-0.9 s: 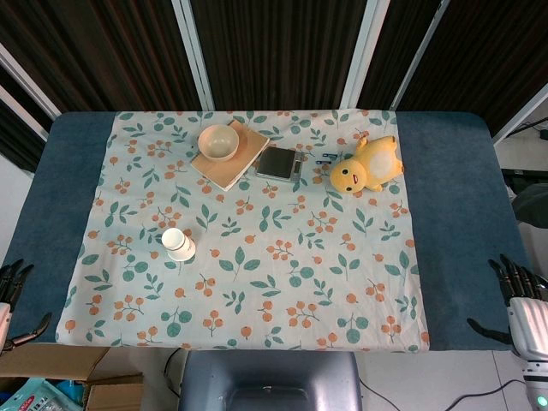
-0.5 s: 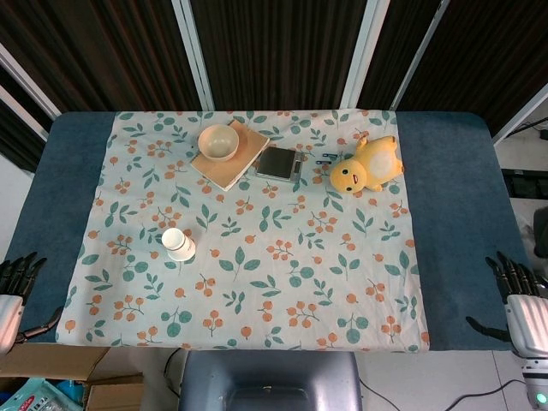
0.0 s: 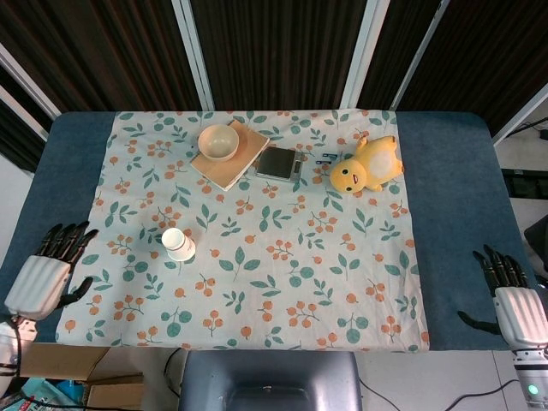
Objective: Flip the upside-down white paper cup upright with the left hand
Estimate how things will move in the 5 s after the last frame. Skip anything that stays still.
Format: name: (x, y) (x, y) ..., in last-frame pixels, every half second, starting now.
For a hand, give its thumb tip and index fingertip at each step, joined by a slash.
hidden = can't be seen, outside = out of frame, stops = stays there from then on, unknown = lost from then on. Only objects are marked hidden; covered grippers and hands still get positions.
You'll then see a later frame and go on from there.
white paper cup: (178, 245) (178, 245) (178, 245) (178, 245) (180, 244) (195, 245) (197, 252) (194, 254) stops
left robot hand: (91, 278)/(98, 230) (157, 252)/(177, 212) (174, 260)/(196, 224) (176, 255)/(195, 222) (178, 254)/(193, 229) (190, 254)/(199, 230) (192, 263)/(201, 233) (186, 265)/(198, 226) (185, 267)/(210, 236) (189, 269)/(216, 242) (191, 270)/(208, 251)

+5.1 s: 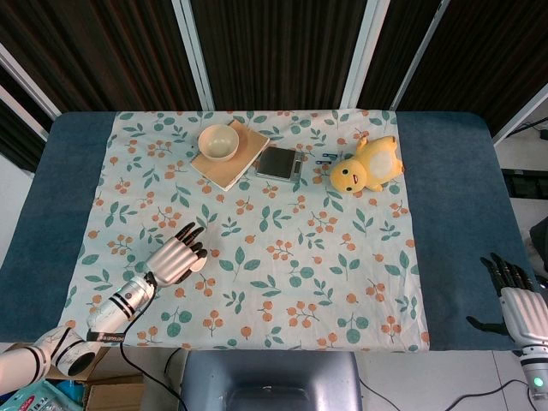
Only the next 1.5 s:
white paper cup: (189, 255) (192, 248) (184, 245) (177, 244)
left robot hand: (192, 270)/(206, 253) (193, 259)/(204, 239) (186, 256)/(185, 227) (160, 255)/(158, 216)

